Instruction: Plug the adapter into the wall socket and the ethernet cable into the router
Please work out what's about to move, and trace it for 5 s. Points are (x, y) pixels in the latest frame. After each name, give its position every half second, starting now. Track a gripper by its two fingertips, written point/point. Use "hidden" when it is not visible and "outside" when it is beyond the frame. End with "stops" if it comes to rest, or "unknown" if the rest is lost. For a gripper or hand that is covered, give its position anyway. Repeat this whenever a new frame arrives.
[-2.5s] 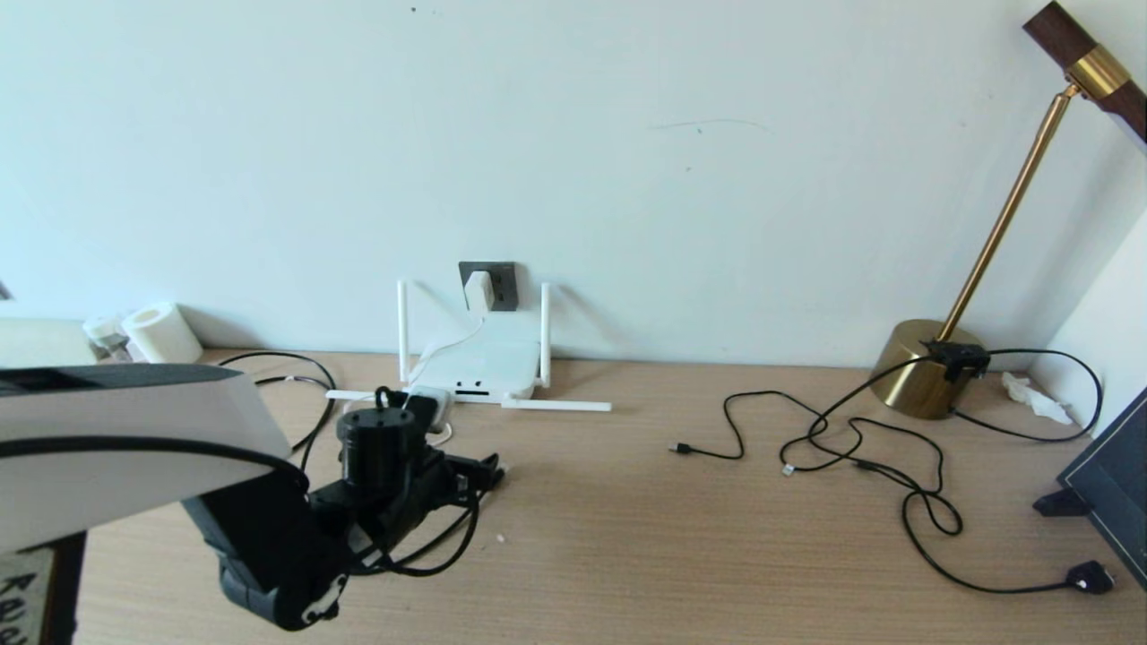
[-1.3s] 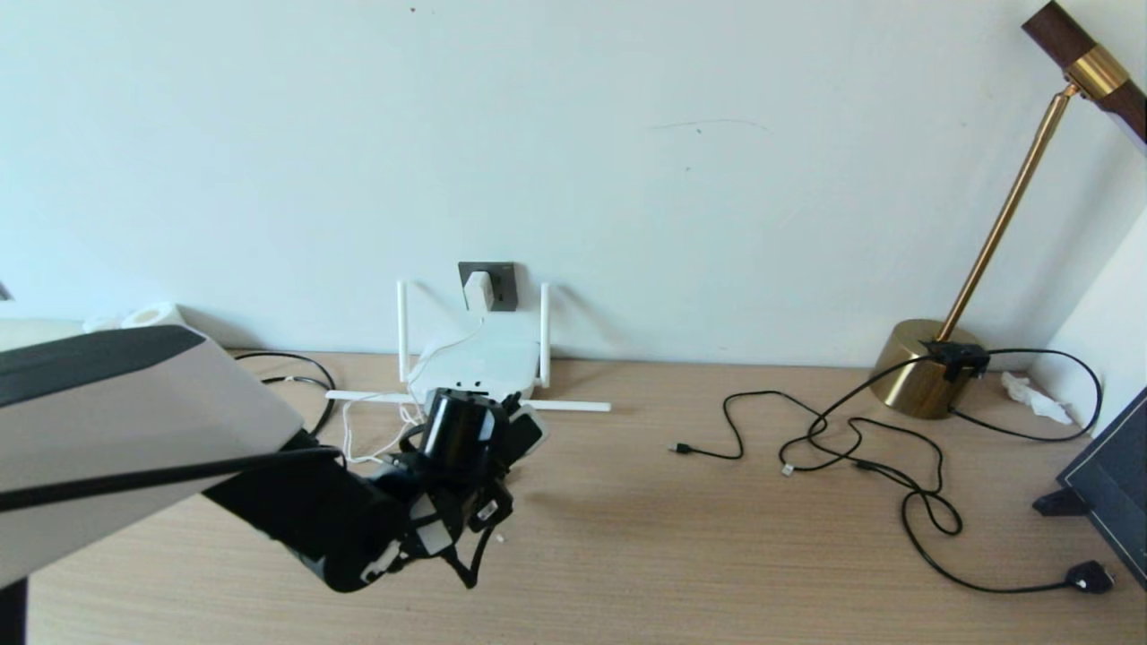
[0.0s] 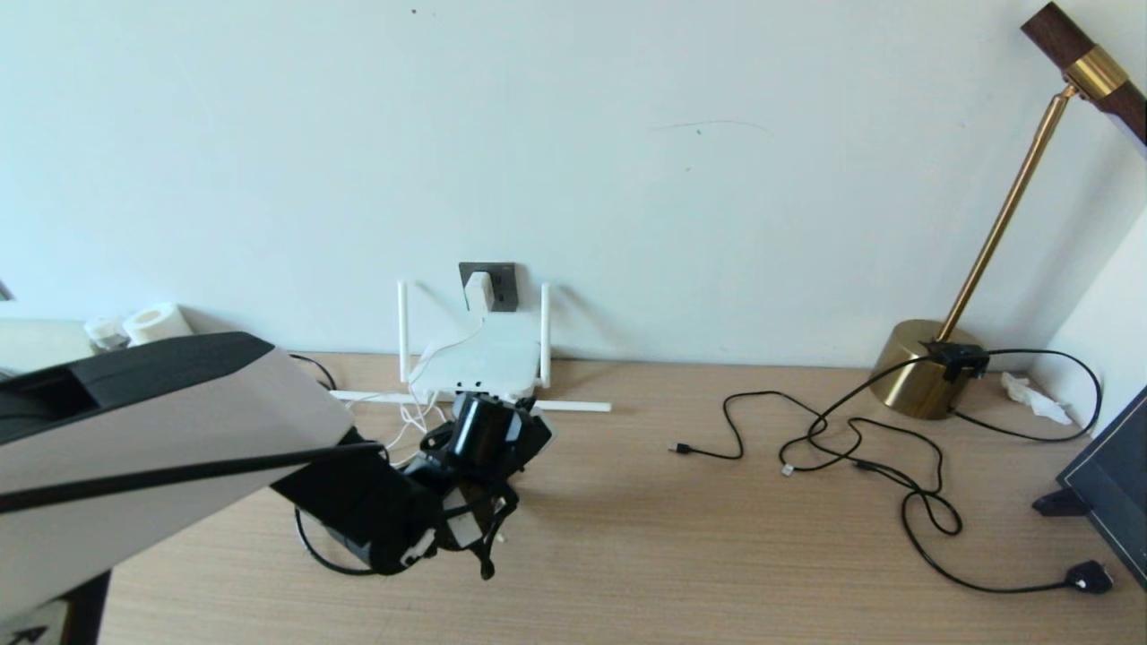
black ethernet cable: (326, 469) (326, 469) (326, 469) (326, 469) (326, 469) (325, 466) (321, 463) (319, 467) (317, 483) (312, 494) (304, 501)
black robot gripper: (487, 471)/(505, 495) (490, 476)/(505, 496) (491, 479)/(503, 492) (493, 482)/(500, 491) (494, 483)/(501, 492) (492, 484)/(499, 493) (487, 481)/(494, 490) (480, 475)/(487, 484) (476, 477)/(484, 481) (462, 474)/(471, 475) (439, 464)/(448, 465)

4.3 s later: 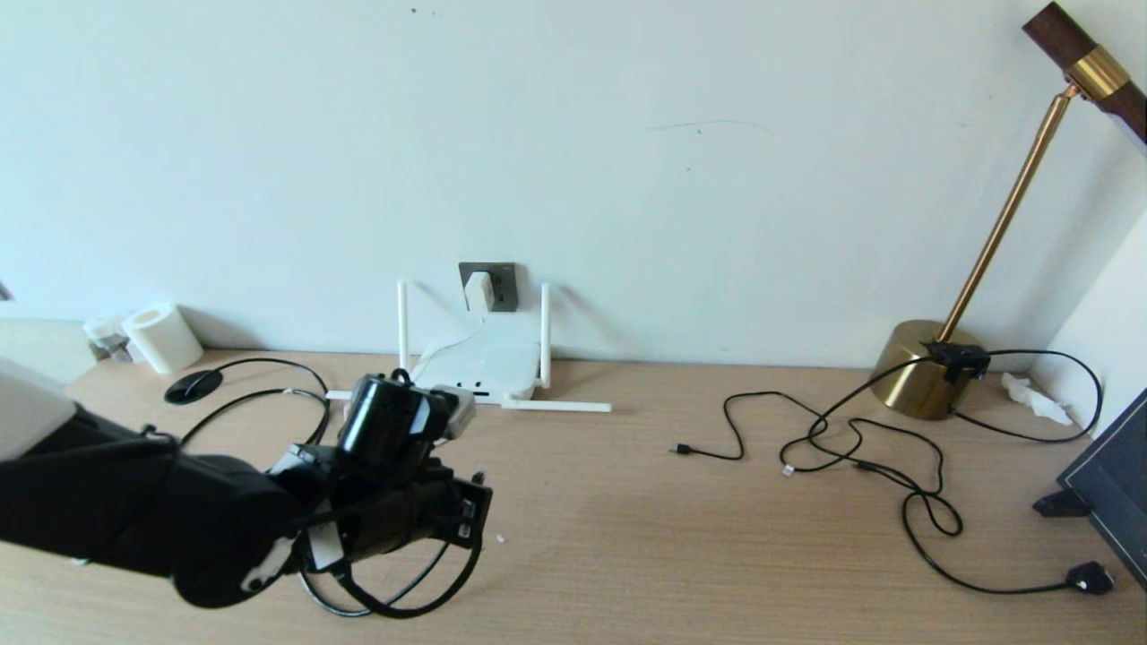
black ethernet cable: (315, 491) (308, 498) (303, 497) (303, 483) (302, 468) (301, 458) stops
black robot gripper: (473, 478)/(482, 480) (450, 468)/(459, 470) (438, 451)/(447, 452) (444, 429)/(453, 431) (449, 413)/(458, 415) (453, 400)/(462, 402) stops

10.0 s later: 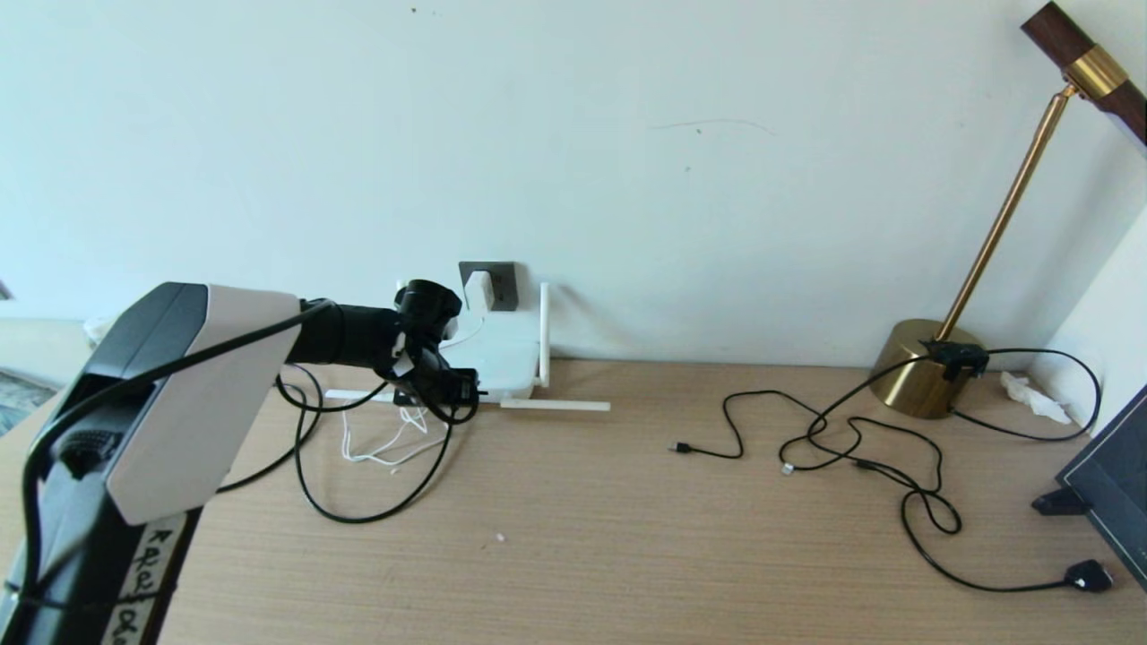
black robot gripper: (446, 392)/(455, 394) (446, 392)/(455, 394) (448, 392)/(457, 394) (450, 392)/(459, 394) (450, 392)/(459, 394) (451, 391)/(460, 393) (451, 391)/(461, 392) (447, 391)/(464, 392) (440, 392)/(470, 394) (439, 396)/(478, 398) (443, 400)/(484, 403)

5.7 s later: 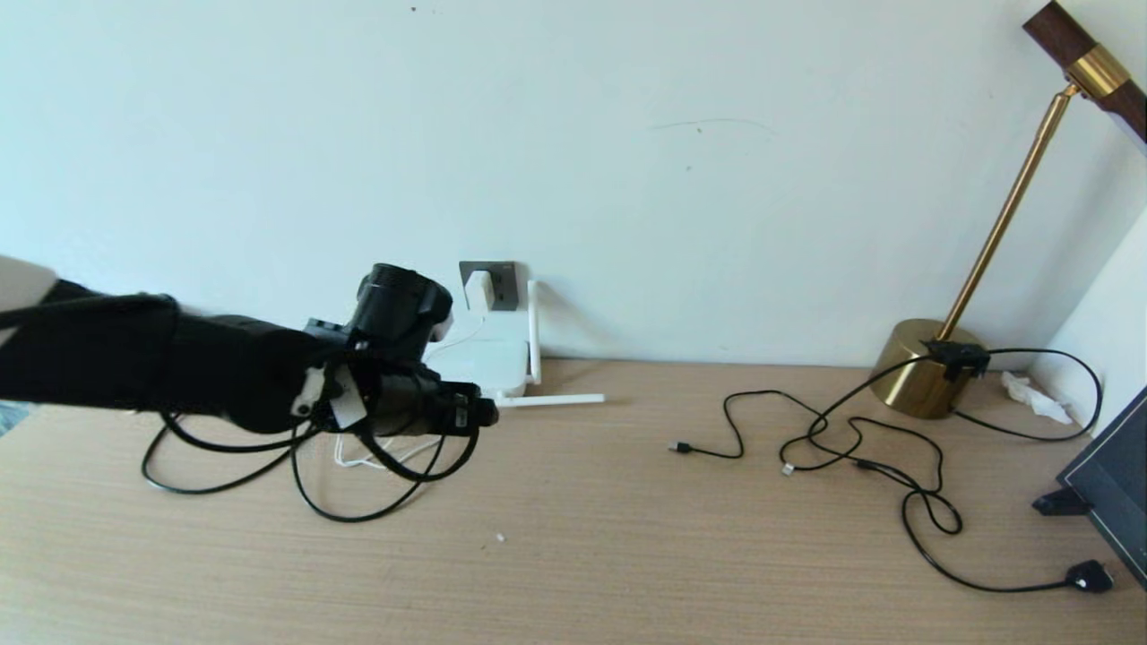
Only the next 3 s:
black robot gripper: (448, 405)/(491, 410) (349, 435)/(406, 440) (39, 640)/(91, 625) outside outside outside outside

